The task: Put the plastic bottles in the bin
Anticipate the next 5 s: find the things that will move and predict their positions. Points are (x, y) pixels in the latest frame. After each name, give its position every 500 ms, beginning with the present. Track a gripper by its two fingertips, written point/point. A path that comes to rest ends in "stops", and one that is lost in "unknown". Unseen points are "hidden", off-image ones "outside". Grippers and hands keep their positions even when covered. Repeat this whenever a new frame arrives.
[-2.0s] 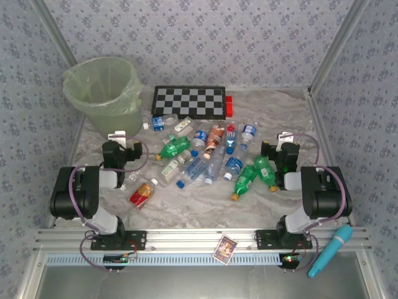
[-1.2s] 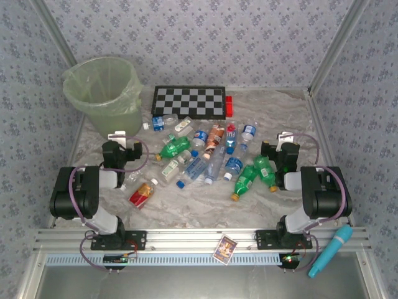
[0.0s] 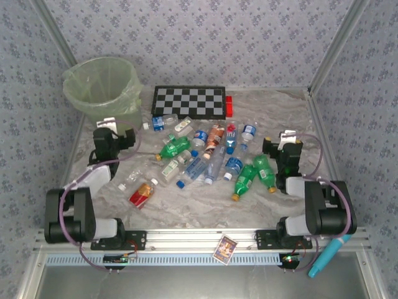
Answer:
red and yellow label bottle: (143, 193) (143, 193) (143, 193) (143, 193) (143, 193) (144, 193) (148, 191) (147, 188) hidden hidden (102, 77)
robot's left gripper: (106, 134)/(128, 130) (101, 145)/(121, 133) (122, 166)/(144, 157) (130, 191)/(153, 185) (129, 196)/(152, 191) (135, 199)/(158, 194) (141, 200)/(155, 196) (141, 195)/(153, 192) (141, 157)/(154, 154) (118, 111)/(132, 106) (100, 86)/(112, 78)
robot's right gripper: (270, 138)/(292, 141) (293, 122)/(312, 135) (276, 120)/(296, 130) (264, 119)/(284, 126) (261, 119)/(282, 124) (260, 120)/(281, 124) (255, 124)/(276, 127) (253, 125)/(274, 127) (238, 122)/(259, 122) (224, 124)/(245, 117) (218, 125)/(239, 116)

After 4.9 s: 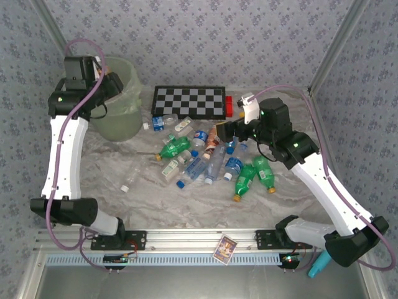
clear unlabelled bottle with white cap: (132, 178) (132, 178) (132, 178) (132, 178) (132, 178) (133, 177) (134, 176) (135, 175) (134, 172) (130, 167) (125, 156)
robot's left gripper: (101, 90)/(114, 83) (95, 77)/(106, 69) (96, 83)/(113, 69) (97, 100)/(117, 85) (98, 138)/(118, 124) (113, 164)/(133, 152) (122, 171)/(144, 164) (126, 171)/(145, 167) (131, 171)/(142, 169) (126, 164)/(138, 162) (115, 153)/(128, 150)
robot's right gripper: (218, 125)/(240, 116) (220, 125)/(241, 115) (221, 126)/(243, 115) (221, 123)/(242, 113) (216, 119)/(237, 111) (212, 118)/(233, 111) (208, 115)/(228, 108) (208, 115)/(229, 108) (208, 115)/(229, 108) (203, 115)/(223, 108) (190, 106)/(211, 97)

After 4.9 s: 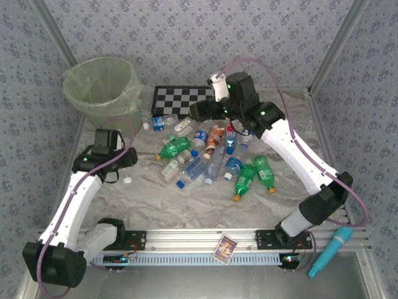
clear unlabelled bottle with white cap: (127, 162) (110, 116) (99, 84) (99, 72) (104, 78) hidden hidden hidden hidden hidden hidden
clear square bottle with pale label: (174, 166) (174, 166) (174, 166) (174, 166) (174, 166) (174, 166) (174, 166) (174, 166) (174, 166) (175, 164) (177, 155)
robot's left gripper: (118, 158)/(131, 156) (101, 114)/(114, 109) (88, 84)/(98, 75) (89, 74)/(97, 62) (90, 80)/(101, 64) (87, 85)/(101, 65) (99, 90)/(120, 76) (130, 122)/(155, 118) (149, 153)/(168, 154) (159, 164)/(175, 168) (164, 171)/(178, 175)
robot's right gripper: (193, 107)/(214, 99) (185, 112)/(206, 102) (196, 121)/(217, 109) (202, 122)/(224, 110) (203, 123)/(226, 111) (200, 121)/(222, 110) (198, 119)/(219, 109) (197, 118)/(218, 109) (198, 118)/(219, 109) (201, 120)/(222, 112) (203, 123)/(225, 115)

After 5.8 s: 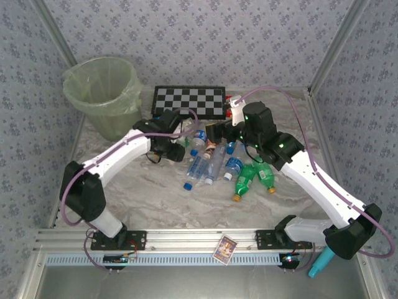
clear square bottle with pale label: (180, 141) (163, 109) (118, 86) hidden hidden hidden hidden hidden hidden hidden hidden
robot's left gripper: (167, 153)/(178, 157) (159, 123)/(171, 123) (109, 99)/(119, 92) (84, 90)/(90, 78) (80, 84)/(86, 72) (77, 92)/(87, 71) (87, 91)/(102, 71) (132, 102)/(156, 94) (151, 134)/(174, 138) (157, 144)/(176, 152) (160, 145)/(176, 152)
robot's right gripper: (209, 126)/(231, 118) (206, 128)/(227, 118) (200, 131)/(221, 121) (206, 129)/(228, 118) (213, 133)/(236, 122) (208, 133)/(230, 122) (204, 131)/(225, 121) (211, 131)/(233, 120) (218, 134)/(240, 126) stops

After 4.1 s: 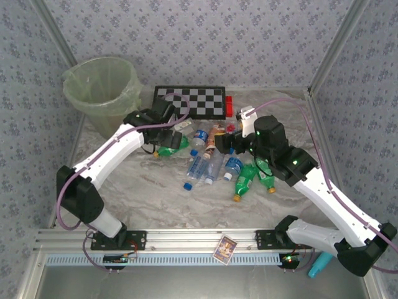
green bottle with yellow cap: (172, 146) (173, 147) (175, 147) (176, 147) (177, 147) (174, 143) (152, 116) (119, 80) (107, 67) (113, 83) (113, 102)
robot's left gripper: (150, 136)/(173, 141) (157, 146)/(175, 153) (161, 147)/(177, 154) (163, 150)/(179, 157) (165, 150)/(178, 156) (163, 148)/(175, 154) (145, 124)/(160, 127) (103, 92)/(119, 87) (100, 78)/(114, 71) (96, 82)/(115, 74) (97, 85)/(120, 74)
robot's right gripper: (218, 134)/(240, 126) (218, 135)/(240, 126) (220, 136)/(243, 127) (220, 136)/(242, 128) (218, 135)/(240, 128) (218, 133)/(240, 126) (211, 130)/(233, 123) (204, 128)/(225, 119) stops

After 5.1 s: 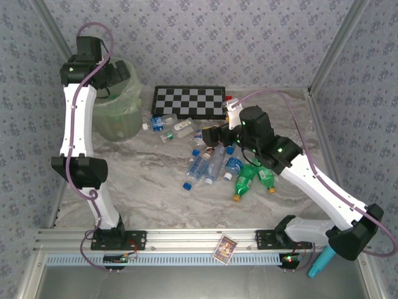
green bottle with yellow cap: (244, 181) (244, 181) (244, 181) (244, 181) (244, 180) (245, 179) (246, 178) (230, 155) (204, 142) (182, 138) (172, 137)
robot's left gripper: (99, 85)/(121, 74) (122, 96)/(146, 90) (141, 124)/(164, 118) (146, 135)/(167, 129) (149, 142)/(170, 136) (149, 142)/(169, 137) (149, 144)/(169, 138) (149, 142)/(169, 137) (161, 133)/(176, 127) (168, 137)/(177, 127) (171, 137)/(177, 127)
robot's right gripper: (205, 129)/(227, 120) (208, 127)/(230, 122) (240, 151)/(260, 156) (240, 188)/(252, 193) (238, 194)/(247, 200) (237, 193)/(245, 198) (240, 194)/(246, 197) (235, 183)/(241, 185) (204, 161)/(211, 160) (189, 158)/(196, 156) (180, 159)/(187, 156)

